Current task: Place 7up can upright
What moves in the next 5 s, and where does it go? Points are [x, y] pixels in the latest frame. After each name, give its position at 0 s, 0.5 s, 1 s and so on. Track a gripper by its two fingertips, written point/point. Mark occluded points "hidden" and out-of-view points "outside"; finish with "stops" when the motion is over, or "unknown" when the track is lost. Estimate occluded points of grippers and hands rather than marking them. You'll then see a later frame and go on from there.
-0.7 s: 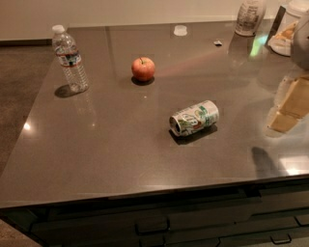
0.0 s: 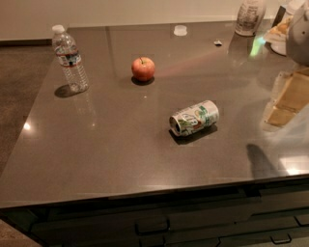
robot gripper: [267, 128]/[264, 38] [254, 118]/[242, 34] [245, 112]/[224, 37] [239, 113]/[209, 47] [236, 123]/[198, 62] [232, 135]/[188, 78] [223, 145]/[178, 90] [214, 148]/[171, 96] [203, 143]/[174, 103] [196, 134]/[180, 108] [195, 129]/[181, 104]

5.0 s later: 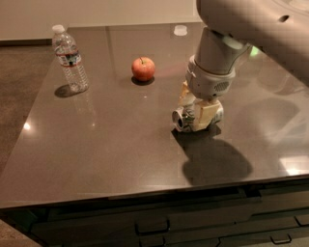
white and green 7up can: [197, 115] [196, 103] [190, 95] [183, 90] [175, 84] [171, 86] [168, 89] [166, 91] [167, 93] [168, 96] [169, 97]
robot gripper: [195, 129]/[181, 104] [192, 116]/[180, 90] [184, 106]/[175, 82] [174, 98]/[169, 76] [164, 91]/[163, 70] [162, 92]/[162, 72] [159, 93]/[162, 74] [158, 94]/[162, 77] [160, 96]/[164, 80] [162, 98]/[166, 83] [163, 100]/[167, 84]

